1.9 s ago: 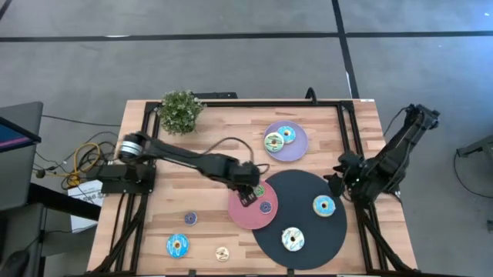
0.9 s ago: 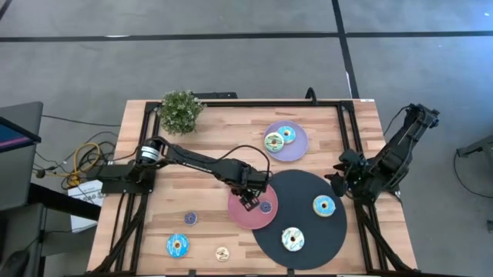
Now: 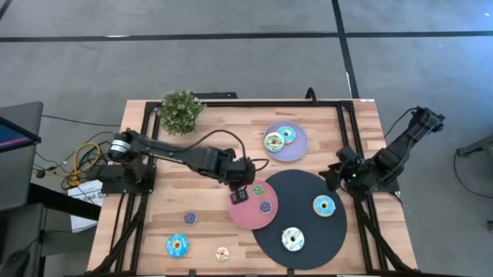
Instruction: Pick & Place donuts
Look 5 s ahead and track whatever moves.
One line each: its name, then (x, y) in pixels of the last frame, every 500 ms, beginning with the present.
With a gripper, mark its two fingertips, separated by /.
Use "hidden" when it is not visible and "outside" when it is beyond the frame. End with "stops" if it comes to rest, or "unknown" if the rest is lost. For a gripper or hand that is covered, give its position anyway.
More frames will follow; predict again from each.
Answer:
large blue sprinkled donut: (324, 205) (324, 205) (324, 205) (324, 205) (324, 205) (324, 205) (324, 205) (324, 205) (322, 205) (307, 172) (295, 142)
robot's left gripper: (243, 179)/(243, 181) (224, 191)/(224, 191) (204, 195)/(204, 195) (201, 189)/(201, 189) (202, 184)/(202, 184) (202, 183)/(202, 183) (202, 183)/(202, 183) (202, 183)/(202, 183) (202, 182)/(202, 182) (202, 182)/(202, 182) (202, 178)/(202, 178)
robot's right gripper: (320, 173)/(328, 167) (288, 176)/(292, 169) (290, 185)/(300, 178) (321, 203)/(332, 197) (325, 205)/(337, 201) (325, 206)/(336, 201) (324, 207)/(335, 203) (325, 206)/(333, 203) (325, 205)/(331, 202) (310, 173)/(315, 171) (296, 142)/(301, 138)

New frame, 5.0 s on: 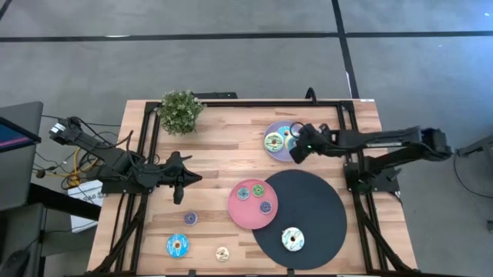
robot's left gripper: (202, 178)/(202, 178) (202, 178)/(202, 178) (202, 178)/(202, 178) (202, 178)/(202, 178) (203, 173)/(204, 178) (203, 175)/(205, 186) (198, 188)/(207, 195) (187, 212)/(199, 216) (185, 217)/(197, 221) (186, 214)/(198, 218) (187, 210)/(199, 214)
robot's right gripper: (296, 142)/(301, 138) (292, 146)/(296, 141) (291, 149)/(296, 141) (293, 143)/(301, 133) (304, 164)/(314, 161) (307, 214)/(319, 214) (323, 218)/(335, 213) (335, 208)/(346, 200) stops

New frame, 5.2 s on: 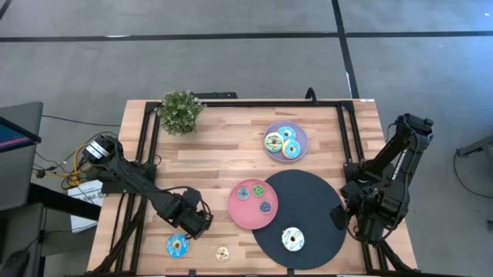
robot's left gripper: (189, 212)/(201, 217) (191, 207)/(206, 215) (190, 208)/(205, 216) (184, 215)/(200, 223) (184, 216)/(199, 225) (188, 217)/(198, 223) (211, 210)/(220, 214) (245, 202)/(252, 209) (239, 201)/(248, 209) (234, 200)/(248, 211) (227, 205)/(238, 217)

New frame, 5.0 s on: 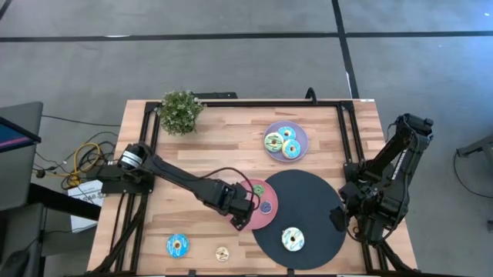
large white donut with blue drizzle: (293, 239) (293, 239) (293, 239) (293, 239) (293, 239) hidden hidden (288, 236) (295, 164) (299, 127) (289, 128)
robot's left gripper: (227, 205)/(238, 217) (228, 221)/(229, 222) (227, 215)/(227, 215) (203, 204)/(203, 204) (196, 196)/(196, 196) (195, 198)/(195, 198) (195, 198)/(195, 198) (195, 198)/(195, 198) (200, 187)/(200, 187) (202, 181)/(202, 181) (202, 178)/(202, 178)
robot's right gripper: (333, 211)/(343, 203) (329, 208)/(339, 200) (298, 208)/(308, 202) (287, 228)/(299, 220) (295, 243)/(308, 238) (294, 236)/(306, 231) (293, 238)/(304, 235) (290, 234)/(297, 232) (301, 160)/(307, 158) (307, 123)/(311, 122) (288, 129)/(294, 127)

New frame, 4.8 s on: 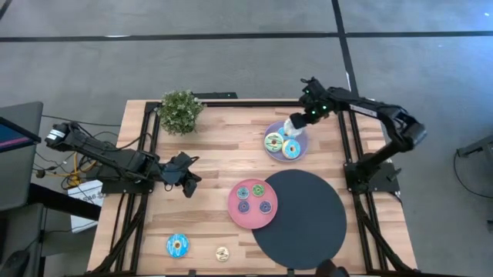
large white donut with blue drizzle: (293, 127) (284, 130) stops
robot's left gripper: (202, 179)/(202, 179) (202, 177)/(202, 177) (202, 175)/(202, 175) (200, 167)/(205, 174) (205, 177)/(207, 191) (220, 205)/(223, 221) (227, 241)/(234, 257) (215, 242)/(229, 256) (213, 244)/(229, 259) (215, 249)/(230, 264) (217, 250)/(226, 258)
robot's right gripper: (295, 125)/(301, 124) (285, 125)/(292, 123) (292, 122)/(299, 119) (297, 149)/(305, 147) (305, 206)/(313, 204) (318, 226)/(322, 224) (329, 236)/(333, 232) stops

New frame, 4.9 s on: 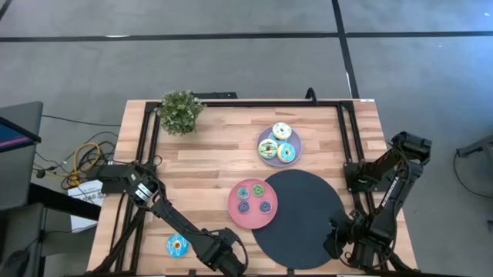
robot's left gripper: (217, 250)/(227, 259) (228, 238)/(236, 246) (251, 208)/(257, 218) (248, 206)/(255, 221) (256, 207)/(266, 223) (254, 238)/(254, 239) (260, 253)/(260, 253) (233, 253)/(233, 253) (203, 240)/(203, 240) (203, 231)/(203, 238) (191, 218)/(194, 232)
robot's right gripper: (329, 236)/(332, 232) (328, 235)/(332, 231) (319, 233)/(323, 230) (315, 228)/(320, 225) (315, 228)/(319, 224) (315, 234)/(318, 230) (305, 235)/(308, 230) (277, 221)/(277, 221) (267, 218)/(267, 218) (274, 224)/(274, 224) (275, 221)/(275, 221)

